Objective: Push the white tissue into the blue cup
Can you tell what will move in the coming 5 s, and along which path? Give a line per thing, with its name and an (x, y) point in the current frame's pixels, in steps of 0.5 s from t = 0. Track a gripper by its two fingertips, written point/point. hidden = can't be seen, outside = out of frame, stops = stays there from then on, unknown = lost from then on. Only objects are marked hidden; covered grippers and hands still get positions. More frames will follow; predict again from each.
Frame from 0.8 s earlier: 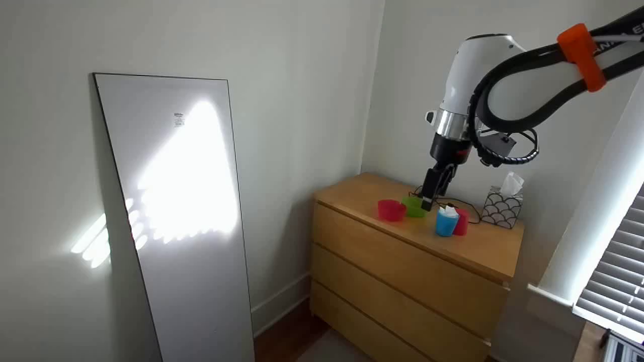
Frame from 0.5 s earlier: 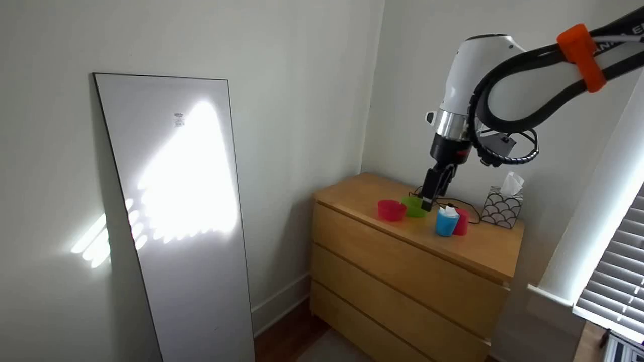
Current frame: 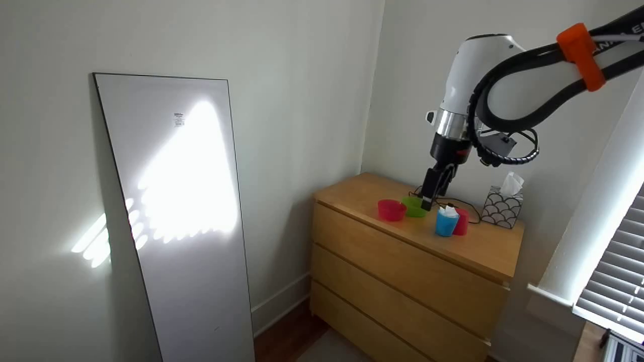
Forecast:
gripper: (439, 194)/(426, 208) (450, 198)/(432, 206) (450, 194)/(428, 197) (444, 197)/(421, 198) (447, 205)/(424, 206) (447, 205)/(424, 206) (449, 209)/(434, 209) (452, 210)/(451, 210) (450, 212)/(450, 212) (443, 216)/(443, 216) (439, 222)/(439, 222)

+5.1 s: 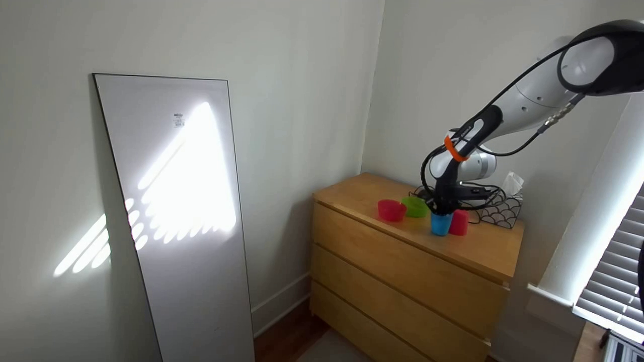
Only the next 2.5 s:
gripper: (439, 222)/(439, 222) (440, 222)/(439, 222) (443, 217)/(443, 217) (447, 209)/(447, 209) (460, 199)/(448, 198) (474, 186)/(450, 185)

